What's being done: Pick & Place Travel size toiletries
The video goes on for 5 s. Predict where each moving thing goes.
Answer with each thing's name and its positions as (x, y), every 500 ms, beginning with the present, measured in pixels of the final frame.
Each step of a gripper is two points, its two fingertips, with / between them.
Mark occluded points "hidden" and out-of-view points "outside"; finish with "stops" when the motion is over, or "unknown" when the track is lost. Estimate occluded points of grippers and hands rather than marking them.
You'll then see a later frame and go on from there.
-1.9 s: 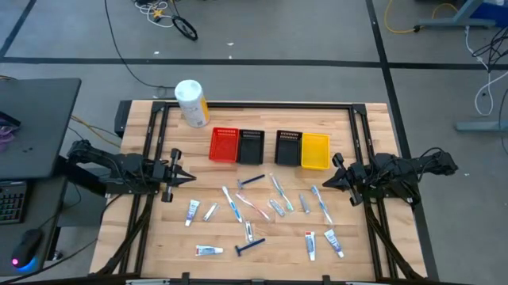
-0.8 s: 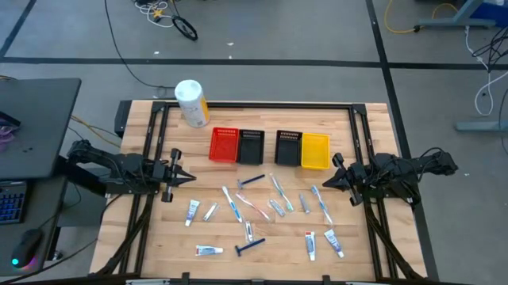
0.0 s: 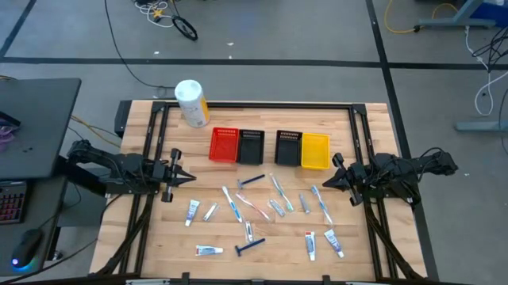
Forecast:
robot's left gripper: (196, 178)/(196, 179) (191, 174)/(190, 175) (185, 167)/(185, 168) (180, 145)/(180, 151) (189, 137)/(192, 144) (214, 154)/(217, 163) (229, 189)/(229, 199) (235, 190)/(233, 202) (230, 190)/(228, 202) (230, 188)/(228, 199) (230, 194)/(228, 203)
robot's right gripper: (323, 185)/(323, 185) (323, 185)/(323, 185) (323, 185)/(323, 185) (324, 182)/(324, 182) (326, 157)/(326, 157) (328, 148)/(329, 145) (316, 177)/(315, 170) (303, 169)/(304, 159) (288, 170)/(289, 160) (279, 172)/(280, 162) (278, 171)/(279, 161)

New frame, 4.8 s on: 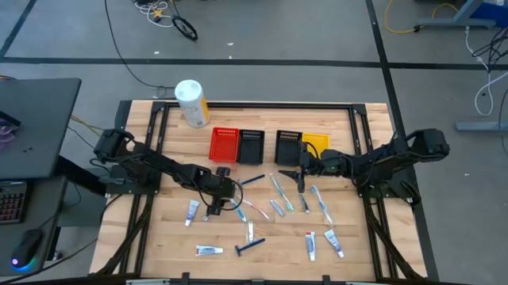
blue and white toothbrush: (234, 204) (234, 197) (235, 190) (233, 174) (229, 153) (227, 142) stops
dark blue razor: (251, 180) (254, 178) (257, 175) stops
pink toothbrush: (253, 207) (255, 202) (256, 198) stops
robot's left gripper: (231, 191)/(228, 201) (228, 197)/(228, 201) (227, 200)/(227, 203) (227, 159)/(229, 161) (222, 141)/(224, 143) (222, 142)/(227, 146) (233, 146)/(237, 152) (239, 166)/(242, 173) stops
robot's right gripper: (278, 171)/(279, 161) (278, 171)/(279, 161) (279, 172)/(280, 162) (278, 172)/(280, 162) (278, 172)/(279, 162) (278, 167)/(281, 157) (266, 174)/(268, 164) (263, 180)/(264, 171) (266, 179)/(267, 170) stops

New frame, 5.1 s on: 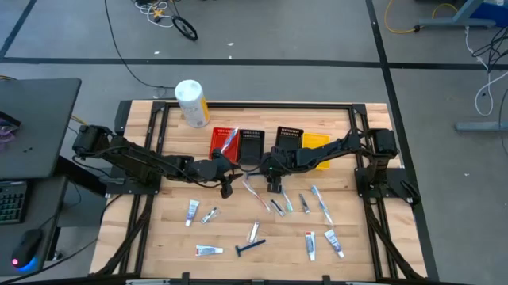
dark blue razor: (259, 174) (259, 175) (261, 182) (269, 175) (253, 146) (250, 148) stops
robot's left gripper: (241, 167)/(243, 174) (241, 167)/(243, 174) (241, 166)/(243, 173) (240, 162)/(242, 169) (232, 157)/(236, 163) (229, 158)/(233, 164) (229, 158)/(233, 164) (232, 173)/(234, 180) stops
robot's right gripper: (266, 176)/(267, 169) (266, 178)/(267, 174) (268, 184)/(268, 182) (276, 178)/(277, 176) (254, 155)/(255, 153) (257, 150)/(258, 148) (254, 150)/(257, 147) (279, 180)/(280, 175) (288, 199)/(288, 194) (295, 200)/(296, 195) (301, 203)/(305, 197)

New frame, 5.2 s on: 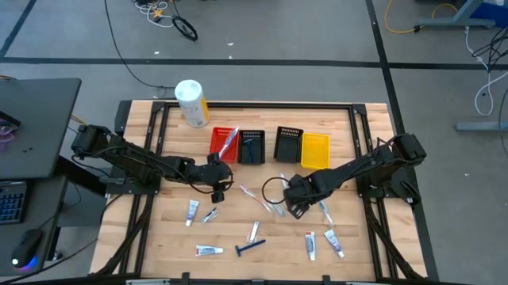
robot's left gripper: (233, 175)/(234, 182) (233, 174)/(234, 182) (233, 174)/(234, 182) (233, 173)/(235, 180) (235, 173)/(238, 179) (235, 175)/(237, 181) (235, 178)/(237, 185) (235, 183)/(237, 189) (237, 182)/(238, 189) (245, 179)/(244, 187) (247, 166)/(248, 174)
robot's right gripper: (301, 204)/(307, 198) (303, 208)/(308, 202) (305, 206)/(307, 203) (293, 173)/(295, 170) (289, 150)/(291, 147) (287, 148)/(290, 143) (280, 158)/(282, 152) (300, 214)/(302, 208) (325, 233)/(331, 230) (335, 247)/(341, 244) (333, 244)/(341, 240)

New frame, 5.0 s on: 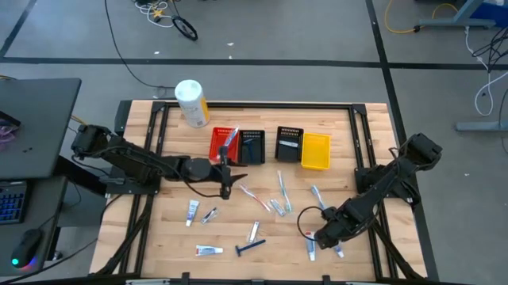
small toothpaste tube: (333, 243) (337, 244) (336, 244) hidden hidden hidden hidden hidden (314, 146) stops
robot's left gripper: (247, 166)/(248, 174) (247, 163)/(248, 171) (247, 163)/(248, 171) (247, 163)/(248, 171) (244, 166)/(246, 173) (241, 172)/(243, 178) (241, 178)/(243, 185) (240, 177)/(242, 183) (240, 177)/(242, 183) (240, 180)/(242, 187) (247, 189)/(246, 197)
robot's right gripper: (333, 244)/(341, 240) (333, 246)/(341, 242) (333, 245)/(337, 243) (306, 217)/(310, 215) (303, 169)/(307, 167) (311, 149)/(315, 146) (312, 147)/(315, 144) (312, 148)/(316, 144) (313, 148)/(318, 142) (303, 172)/(307, 166) (284, 189)/(285, 182)

